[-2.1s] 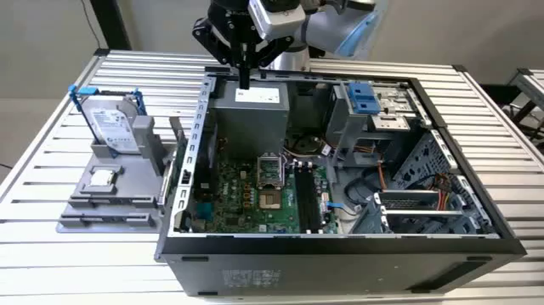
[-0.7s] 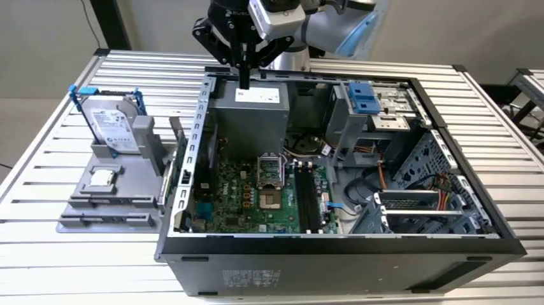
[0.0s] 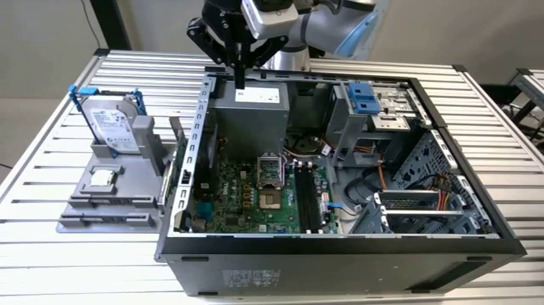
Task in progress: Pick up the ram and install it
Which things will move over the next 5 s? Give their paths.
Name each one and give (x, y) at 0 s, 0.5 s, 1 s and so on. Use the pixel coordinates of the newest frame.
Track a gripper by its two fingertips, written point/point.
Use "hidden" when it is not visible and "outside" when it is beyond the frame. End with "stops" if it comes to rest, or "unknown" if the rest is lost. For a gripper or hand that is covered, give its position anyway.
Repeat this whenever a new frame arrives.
gripper: (242, 86)/(242, 86) (233, 85)/(233, 85) (224, 85)/(224, 85) (216, 84)/(216, 84) (207, 84)/(207, 84) (200, 83)/(200, 83) (191, 83)/(191, 83) (181, 83)/(181, 83) (170, 82)/(170, 82) (159, 82)/(159, 82) (147, 81)/(147, 81)

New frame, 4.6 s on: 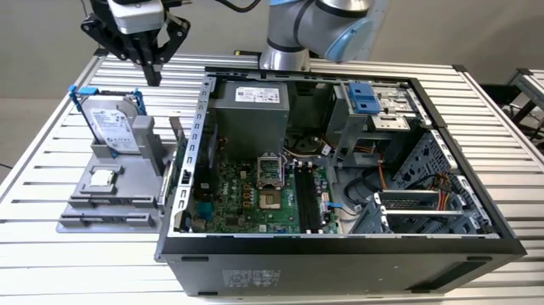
gripper: (157, 82)/(157, 82) (145, 81)/(145, 81) (133, 81)/(133, 81) (121, 80)/(121, 80) (109, 80)/(109, 80) (97, 80)/(97, 80) (86, 79)/(86, 79) (79, 79)/(79, 79) (77, 78)/(77, 78) stops

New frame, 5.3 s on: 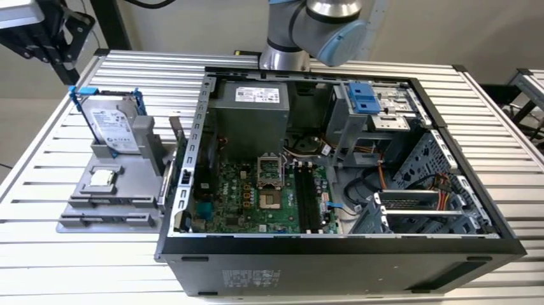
gripper: (73, 80)/(73, 80) (70, 82)/(70, 82) (67, 87)/(67, 87) (62, 94)/(62, 94) (57, 101)/(57, 101) (52, 108)/(52, 108) (47, 116)/(47, 116) (43, 123)/(43, 123) stops

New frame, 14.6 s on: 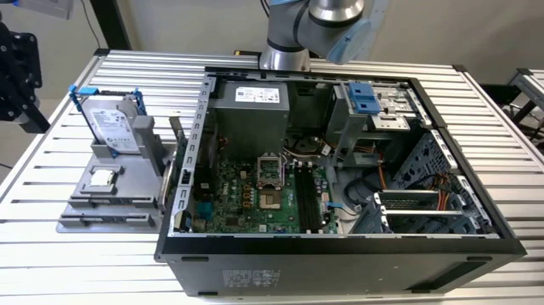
gripper: (40, 128)/(40, 128) (40, 127)/(40, 127) (40, 127)/(40, 127) (40, 127)/(40, 127) (39, 127)/(39, 127) (39, 127)/(39, 127) (39, 127)/(39, 127) (44, 96)/(21, 147) stops

